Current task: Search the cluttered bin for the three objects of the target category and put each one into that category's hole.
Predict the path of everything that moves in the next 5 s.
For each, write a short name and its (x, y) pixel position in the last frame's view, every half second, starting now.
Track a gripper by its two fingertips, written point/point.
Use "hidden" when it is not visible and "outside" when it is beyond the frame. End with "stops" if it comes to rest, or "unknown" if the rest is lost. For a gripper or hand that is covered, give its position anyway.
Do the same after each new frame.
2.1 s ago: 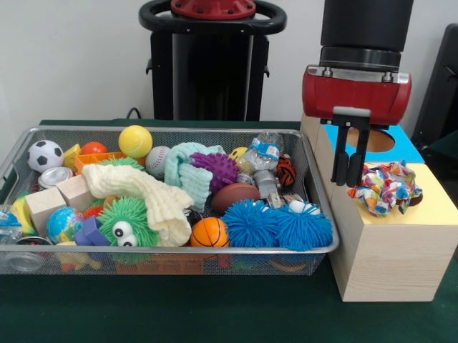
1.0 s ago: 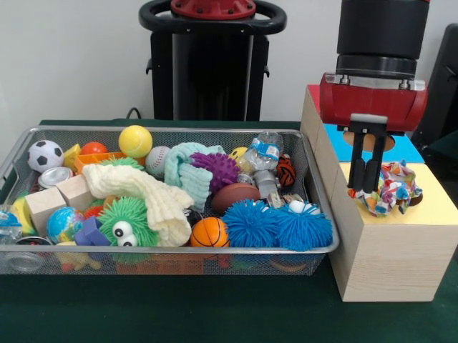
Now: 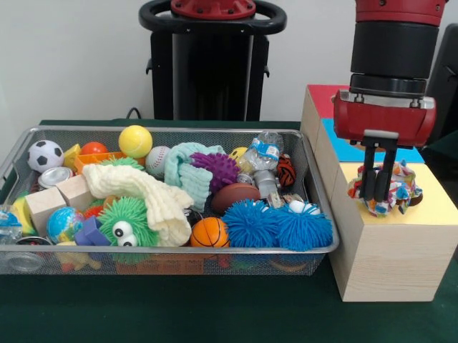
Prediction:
crumpled multicolored paper ball: (386, 188) (390, 183) (392, 182) (393, 184) (398, 183) (405, 183) (405, 183) (397, 184) (392, 184) stops
gripper: (368, 198)/(368, 198) (362, 197)/(362, 197) (356, 202)/(356, 202) (361, 202)/(361, 202) (372, 194)/(372, 194) (387, 183)/(387, 183) (387, 183)/(387, 183) (390, 161)/(390, 161) (399, 138)/(399, 138) (400, 137)/(400, 137) (391, 158)/(391, 158)

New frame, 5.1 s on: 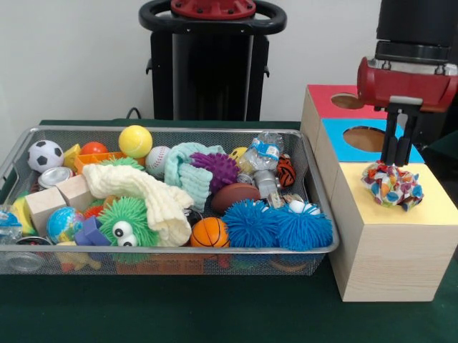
crumpled multicolored paper ball: (392, 185) (395, 187) (397, 189) (398, 191) hidden hidden (396, 203) (393, 201) stops
gripper: (389, 164)/(389, 164) (386, 173)/(386, 173) (392, 176)/(392, 176) (385, 188)/(385, 188) (382, 214)/(382, 214) (381, 222)/(381, 222) (382, 170)/(382, 170) (378, 84)/(378, 84) (347, 51)/(347, 51) (214, 89)/(214, 89) (162, 171)/(123, 160)

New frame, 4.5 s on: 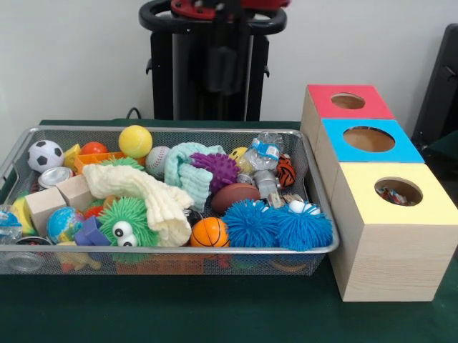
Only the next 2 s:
gripper: (220, 85)/(220, 85) (161, 167)/(124, 157) (197, 196)/(153, 185) (220, 160)/(172, 151) (227, 73)/(173, 66)

